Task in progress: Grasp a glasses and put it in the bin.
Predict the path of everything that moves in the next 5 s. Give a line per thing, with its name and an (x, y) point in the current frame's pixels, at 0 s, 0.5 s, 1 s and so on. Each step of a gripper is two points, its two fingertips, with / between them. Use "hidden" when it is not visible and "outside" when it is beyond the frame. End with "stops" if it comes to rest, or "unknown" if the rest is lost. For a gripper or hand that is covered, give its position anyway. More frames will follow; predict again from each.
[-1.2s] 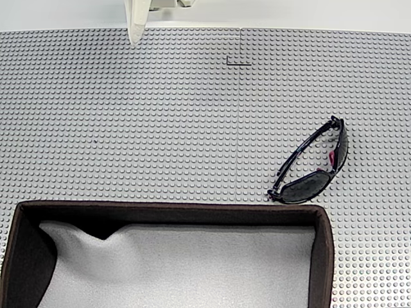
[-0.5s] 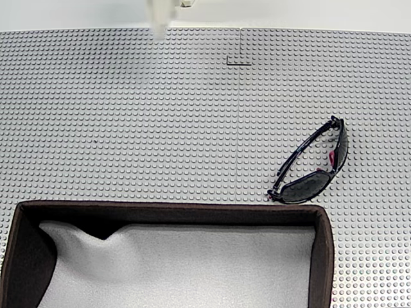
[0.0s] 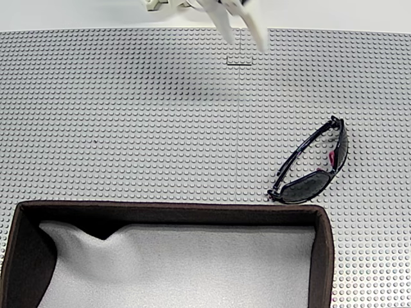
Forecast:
black and pink sunglasses: (313, 164) (313, 164) (313, 164) (314, 162) (315, 161) (315, 156) (308, 131) (284, 168) (259, 238) (261, 266) (263, 294)
white robot gripper: (231, 43)/(263, 52) (283, 81)/(322, 89) (314, 109)/(346, 118) (332, 128)/(354, 134) (336, 138)/(350, 143) (331, 132)/(341, 135) (307, 86)/(318, 86) (279, 111)/(292, 105) (240, 158)/(252, 148) (183, 102)/(192, 94) (127, 47)/(131, 40)

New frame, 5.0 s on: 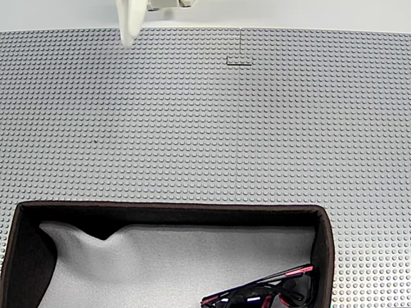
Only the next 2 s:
white robot gripper: (127, 47)/(131, 40) (140, 48)/(145, 44) (139, 47)/(143, 44) (141, 49)/(146, 46) (138, 52)/(143, 48)

